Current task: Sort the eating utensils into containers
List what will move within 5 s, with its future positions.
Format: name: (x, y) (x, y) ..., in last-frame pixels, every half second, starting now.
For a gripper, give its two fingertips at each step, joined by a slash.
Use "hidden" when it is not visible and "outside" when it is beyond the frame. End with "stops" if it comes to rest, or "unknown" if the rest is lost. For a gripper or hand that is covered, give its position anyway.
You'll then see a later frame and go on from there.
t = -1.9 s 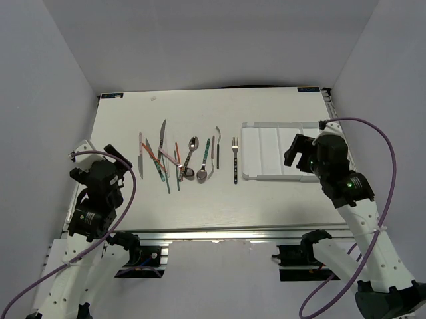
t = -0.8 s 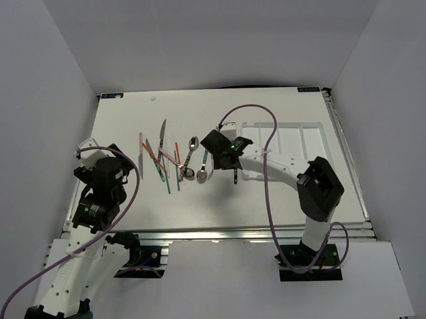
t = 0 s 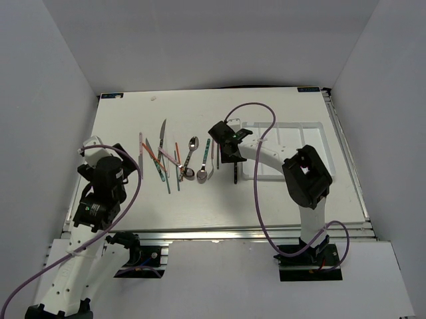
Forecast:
black-handled fork: (235, 160) (235, 160) (235, 160) (230, 160) (228, 161) (241, 146) (251, 140) (246, 151) stops
robot's right gripper: (230, 160)/(241, 159) (229, 161)/(239, 159) (229, 164)/(239, 163) (226, 163)/(233, 162) (227, 163)/(229, 163) (236, 148)/(238, 148) (251, 148)/(253, 148) (248, 148)/(257, 148) (221, 141)/(231, 141) (213, 151)/(224, 150) (214, 150)/(221, 149)

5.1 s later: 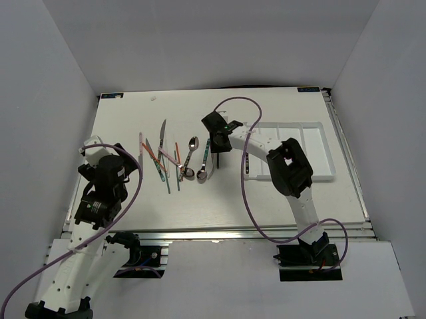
green-handled fork: (218, 148) (220, 147) (228, 147) (254, 143) (252, 151) (252, 152) (252, 152) (252, 152) (252, 152) (252, 152) (257, 151)
pink-handled fork: (212, 158) (212, 158) (212, 158) (212, 158) (212, 158) (212, 158) (212, 158) (215, 158) (246, 144) (253, 149) (250, 154)
robot's right gripper: (216, 151)/(222, 150) (219, 154)/(222, 153) (228, 154)/(228, 154) (254, 148)/(254, 148) (249, 150)/(257, 151) (222, 149)/(232, 148) (209, 155)/(213, 155) (215, 157)/(215, 157) (243, 146)/(244, 146) (254, 147)/(254, 147) (248, 149)/(257, 149)

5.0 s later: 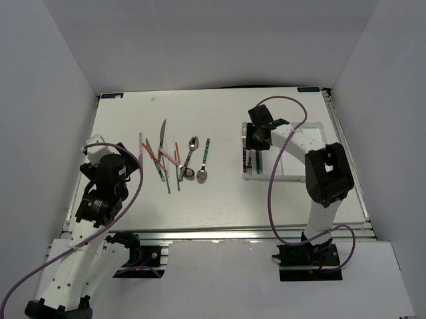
green-handled spoon: (204, 161) (204, 161) (204, 161) (209, 159) (243, 138) (253, 143) (264, 148) (271, 151) stops
robot's left gripper: (104, 168)/(127, 156) (104, 168)/(126, 155) (103, 168)/(125, 155) (103, 168)/(125, 155) (104, 168)/(126, 155) (105, 168)/(127, 155) (106, 168)/(129, 156) (151, 153)/(169, 146) (180, 151)/(191, 150) (184, 161)/(191, 161) (186, 161)/(189, 161)
robot's right gripper: (248, 149)/(257, 149) (210, 149)/(217, 148) (204, 157)/(211, 156) (208, 157)/(208, 157) (246, 132)/(247, 132) (270, 138)/(271, 138) (260, 142)/(279, 141) (246, 148)/(263, 147) (244, 161)/(261, 160) (244, 163)/(260, 163) (243, 164)/(259, 163)

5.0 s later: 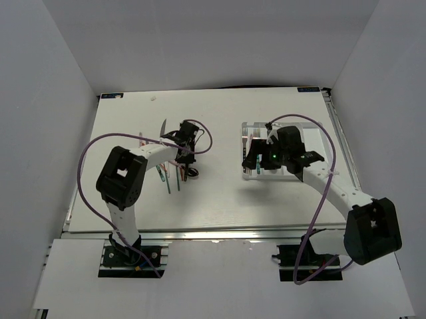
black-handled spoon: (188, 158) (198, 148) (205, 148) (209, 151) (259, 136) (275, 138) (271, 145) (266, 151) stops
robot's left gripper: (186, 161)/(189, 161) (196, 151)/(199, 151) (205, 153)/(208, 153) (203, 156)/(211, 156) (154, 153)/(178, 152) (141, 165)/(165, 164) (143, 166)/(167, 164) (143, 166)/(167, 164) (138, 165)/(163, 162) (113, 169)/(137, 158) (113, 169)/(137, 158)
robot's right gripper: (243, 164)/(259, 163) (232, 158)/(245, 159) (205, 143)/(219, 145) (200, 144)/(200, 144) (264, 124)/(264, 124) (272, 140)/(272, 140) (271, 141)/(271, 141) (268, 140)/(274, 142) (245, 137)/(264, 138) (180, 160)/(189, 154) (167, 163)/(174, 156)

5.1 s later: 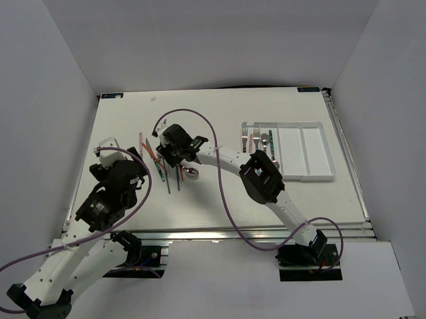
pink-handled spoon: (179, 165) (179, 165) (179, 165) (184, 162) (221, 153) (272, 147) stops
robot's left gripper: (113, 169)/(137, 158) (112, 169)/(136, 158) (112, 169)/(136, 158) (112, 169)/(136, 158) (111, 169)/(135, 158) (113, 169)/(137, 158) (114, 169)/(138, 158) (134, 164)/(157, 155) (150, 144)/(165, 137) (153, 135)/(158, 134) (156, 144)/(163, 142)
robot's right gripper: (168, 162)/(174, 156) (168, 163)/(173, 158) (169, 163)/(171, 160) (171, 163)/(172, 162) (224, 128)/(225, 128) (269, 139)/(271, 139) (263, 140)/(278, 141) (254, 124)/(274, 125) (248, 149)/(265, 149) (250, 153)/(266, 153) (249, 155)/(265, 154)

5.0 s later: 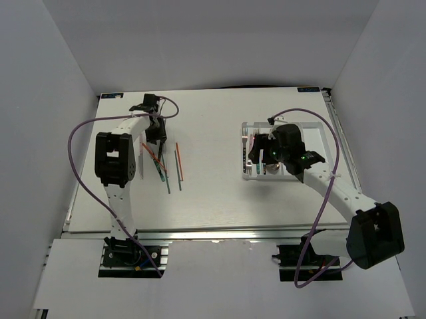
black-handled knife: (162, 142) (161, 141) (160, 141) (160, 139) (164, 133) (182, 133) (194, 122) (198, 127) (277, 138) (286, 148) (286, 152)
robot's left gripper: (156, 143)/(163, 142) (157, 145)/(162, 145) (158, 144)/(160, 144) (157, 143)/(160, 143) (160, 134)/(162, 134) (183, 138)/(186, 137) (197, 131)/(198, 130) (188, 135)/(201, 128) (127, 137)/(151, 131) (133, 160)/(156, 155) (130, 160)/(153, 154)
robot's right gripper: (249, 155)/(265, 154) (249, 155)/(265, 154) (252, 152)/(269, 151) (254, 150)/(273, 149) (236, 150)/(252, 149) (199, 160)/(212, 156) (193, 150)/(202, 146) (200, 151)/(201, 151) (276, 156)/(277, 156) (283, 167)/(284, 167) (280, 166)/(294, 169)

